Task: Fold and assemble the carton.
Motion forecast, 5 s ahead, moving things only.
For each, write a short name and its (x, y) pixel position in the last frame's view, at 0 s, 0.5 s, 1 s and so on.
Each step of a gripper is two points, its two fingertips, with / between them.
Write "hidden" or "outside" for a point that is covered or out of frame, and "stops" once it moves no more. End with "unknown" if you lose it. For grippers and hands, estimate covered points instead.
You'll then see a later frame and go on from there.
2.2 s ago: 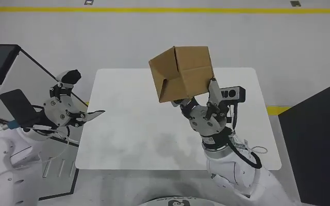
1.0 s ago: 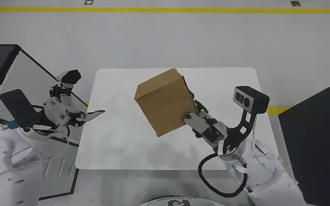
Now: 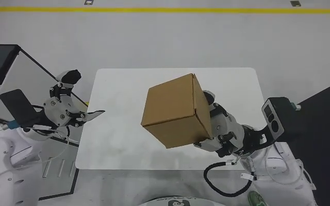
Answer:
brown cardboard carton: (177, 111) (182, 102) (186, 93) (195, 82) (200, 75) (188, 90) (176, 105) (175, 105) (175, 104) (176, 105) (179, 109)
right gripper: (201, 94)/(194, 144) (205, 88)/(193, 131) (208, 82)/(191, 117) (211, 68)/(203, 102) (213, 59)/(210, 93) (198, 75)/(196, 105) (182, 90)/(182, 118) (180, 90)/(182, 116) (178, 90)/(182, 115) (179, 92)/(182, 116) (182, 98)/(183, 119)

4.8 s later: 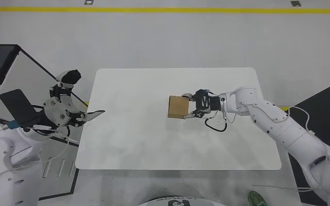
brown cardboard carton: (178, 107) (179, 112) (182, 114) (182, 115) (181, 116) stops
right gripper: (182, 96)/(183, 117) (181, 102)/(183, 122) (186, 104)/(185, 123) (186, 105)/(185, 124) (186, 107)/(184, 125) (187, 106)/(185, 125) (191, 103)/(189, 124) (195, 99)/(192, 122) (203, 98)/(200, 123) (218, 99)/(214, 126) (229, 100)/(225, 129)

